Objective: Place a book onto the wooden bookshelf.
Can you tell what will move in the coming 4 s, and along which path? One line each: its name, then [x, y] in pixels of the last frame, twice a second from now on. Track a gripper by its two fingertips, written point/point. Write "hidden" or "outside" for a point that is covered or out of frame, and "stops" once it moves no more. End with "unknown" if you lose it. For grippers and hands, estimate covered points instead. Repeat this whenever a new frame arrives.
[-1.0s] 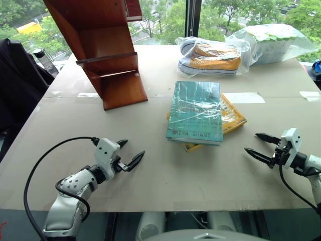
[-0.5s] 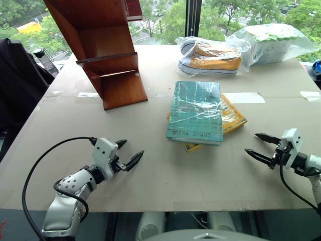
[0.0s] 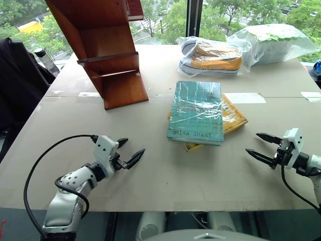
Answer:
teal plastic-wrapped book: [196, 111] [196, 111] [198, 111] [199, 111] [196, 92] [203, 14] [148, 25] [122, 38] [114, 44]
left gripper: [128, 139]/[145, 149] [152, 132]/[158, 129] [169, 129]/[174, 127] [176, 133]/[178, 130] [169, 124]/[171, 119] [166, 42]/[169, 35] [113, 33]/[113, 24] [93, 44]/[91, 35] [74, 56]/[68, 40]
right gripper: [245, 149]/[256, 134] [243, 158]/[250, 135] [241, 161]/[249, 135] [240, 158]/[249, 133] [242, 147]/[252, 122] [244, 99]/[254, 79] [241, 76]/[248, 58] [240, 73]/[247, 55] [241, 74]/[248, 56]

